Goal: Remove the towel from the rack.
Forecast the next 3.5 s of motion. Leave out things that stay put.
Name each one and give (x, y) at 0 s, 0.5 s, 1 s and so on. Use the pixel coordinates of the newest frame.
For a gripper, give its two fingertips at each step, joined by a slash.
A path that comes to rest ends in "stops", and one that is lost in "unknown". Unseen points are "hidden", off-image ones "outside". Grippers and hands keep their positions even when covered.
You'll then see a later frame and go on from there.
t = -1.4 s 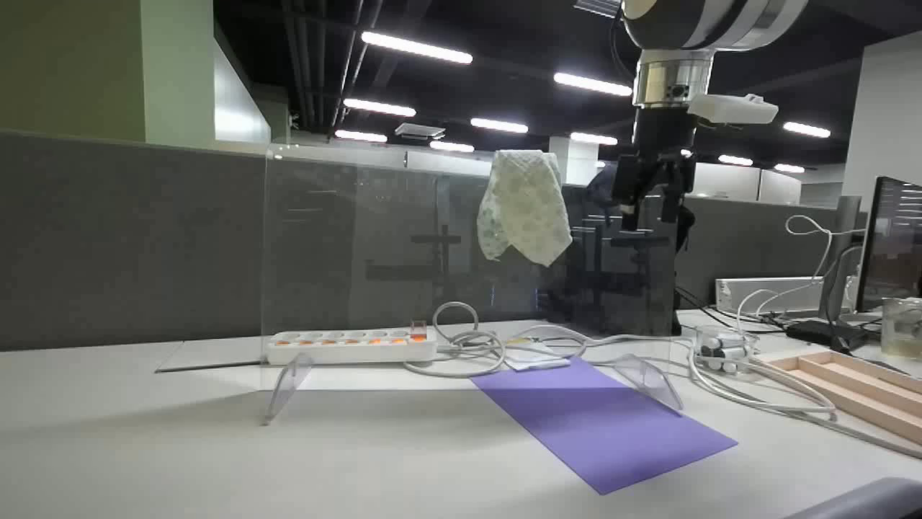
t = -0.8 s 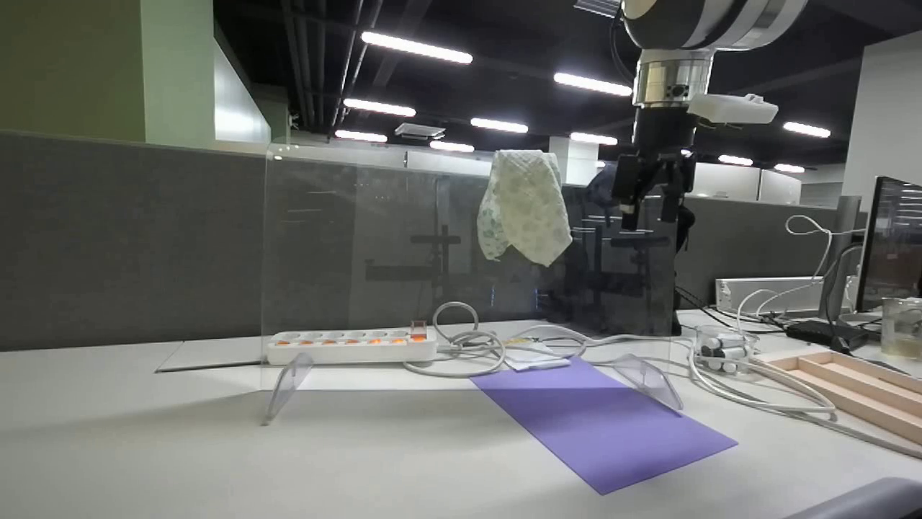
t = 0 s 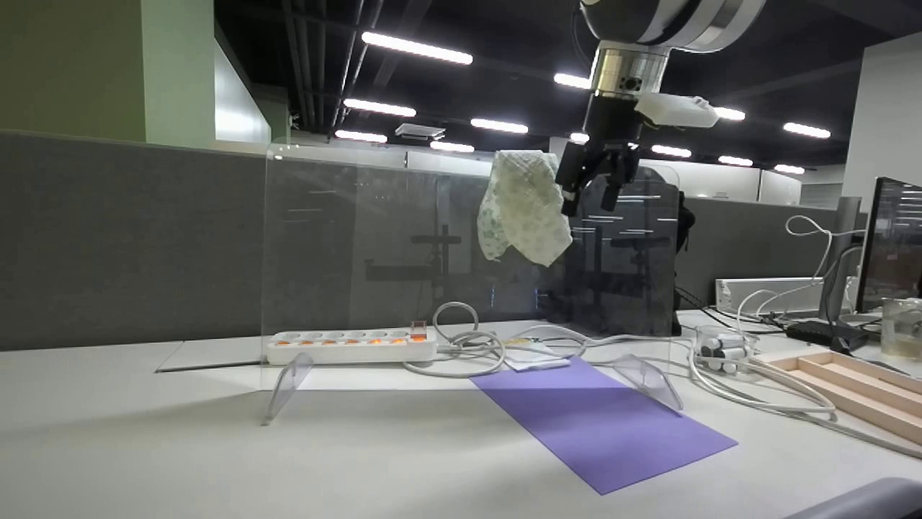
pale green patterned towel: (523, 206) (522, 208) (522, 209) (524, 214) (530, 226) (531, 340) (536, 424) (545, 450)
black robot gripper: (568, 215)/(608, 209) (561, 216)/(588, 212) (554, 218)/(568, 214) (547, 231)/(553, 229) (542, 268)/(546, 265) (553, 316)/(559, 313) (559, 349)/(570, 343) (556, 358)/(576, 346)

